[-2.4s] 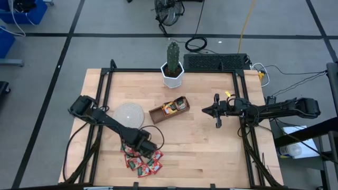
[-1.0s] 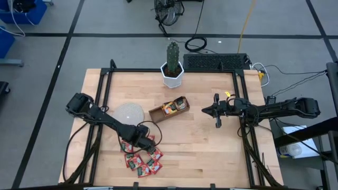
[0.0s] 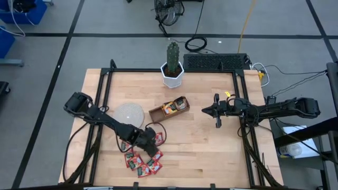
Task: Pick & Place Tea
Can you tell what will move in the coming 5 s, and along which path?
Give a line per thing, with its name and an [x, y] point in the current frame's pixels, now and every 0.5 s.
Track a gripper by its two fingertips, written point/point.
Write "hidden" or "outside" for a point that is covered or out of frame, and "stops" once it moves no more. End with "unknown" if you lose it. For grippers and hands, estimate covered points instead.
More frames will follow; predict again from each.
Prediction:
wooden tea box: [169, 110] [169, 110] [169, 110] [169, 110] [169, 110] [169, 110] [168, 110] [166, 110] [163, 109] [160, 109] [159, 108]
red tea packet: [157, 139] hidden hidden hidden [162, 139] [156, 127] [158, 119] [160, 111] [157, 110] hidden hidden
robot's left gripper: [148, 144]/[154, 150] [152, 136]/[154, 145] [157, 131]/[159, 140] [157, 136]/[158, 145] [158, 141]/[158, 141] [155, 124]/[155, 124] [158, 113]/[158, 113] [153, 111]/[153, 111] [148, 108]/[148, 108] [143, 107]/[143, 107] [146, 107]/[145, 107]

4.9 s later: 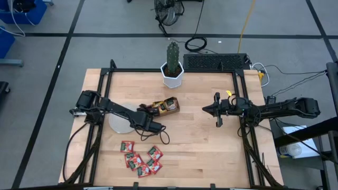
robot's left gripper: [145, 106]/[145, 106] [148, 107]/[144, 109] [151, 101]/[146, 104] [142, 108]/[143, 114] [145, 106]/[145, 113] [144, 107]/[144, 107] [150, 112]/[150, 112] [150, 113]/[150, 113] [147, 113]/[147, 113] [147, 108]/[147, 108] [147, 104]/[147, 104]

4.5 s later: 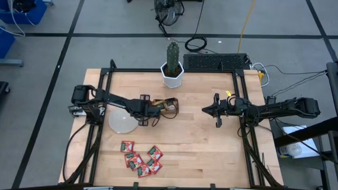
robot's left gripper: [147, 108]/[147, 108] [147, 104]/[147, 104] [147, 105]/[147, 105] [137, 127]/[138, 132] [124, 142]/[125, 154] [121, 144]/[122, 155] [126, 144]/[125, 153] [130, 146]/[129, 153] [132, 146]/[131, 147] [132, 128]/[132, 128] [133, 123]/[136, 126]

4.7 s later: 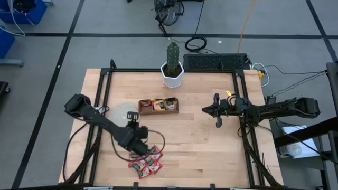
round white plate: [124, 118] [124, 118] [124, 118] [125, 118] [126, 121] [127, 123] stops
red tea packet: hidden hidden [136, 133] [136, 133] [138, 134] [139, 137] [140, 139] [141, 139] [143, 139] [144, 139] hidden
robot's left gripper: [136, 122]/[136, 122] [131, 125]/[135, 130] [134, 123]/[138, 127] [133, 124]/[136, 127] [133, 126]/[136, 130] [134, 130]/[137, 134] [143, 131]/[143, 137] [144, 136]/[142, 142] [142, 136]/[138, 143] [143, 138]/[138, 145] [144, 142]/[143, 142]

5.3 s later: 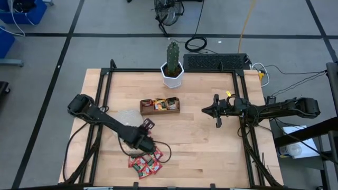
red tea packet: [147, 128] hidden [149, 103] hidden hidden hidden hidden hidden hidden hidden hidden
robot's left gripper: [144, 129]/[144, 130] [143, 102]/[143, 102] [146, 101]/[145, 101] [147, 102]/[144, 103] [149, 95]/[145, 97] [145, 106]/[145, 106] [148, 112]/[148, 112] [148, 112]/[148, 112] [147, 108]/[147, 108] [146, 107]/[146, 107] [144, 102]/[144, 102]

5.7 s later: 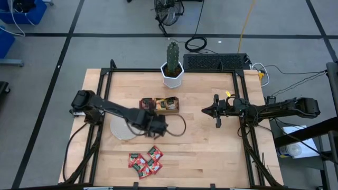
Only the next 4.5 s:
robot's left gripper: [155, 116]/[155, 116] [157, 141]/[158, 149] [150, 146]/[154, 151] [148, 148]/[152, 153] [151, 152]/[154, 156] [151, 154]/[153, 157] [154, 152]/[155, 152] [149, 119]/[149, 119] [140, 103]/[140, 103] [143, 102]/[143, 102]

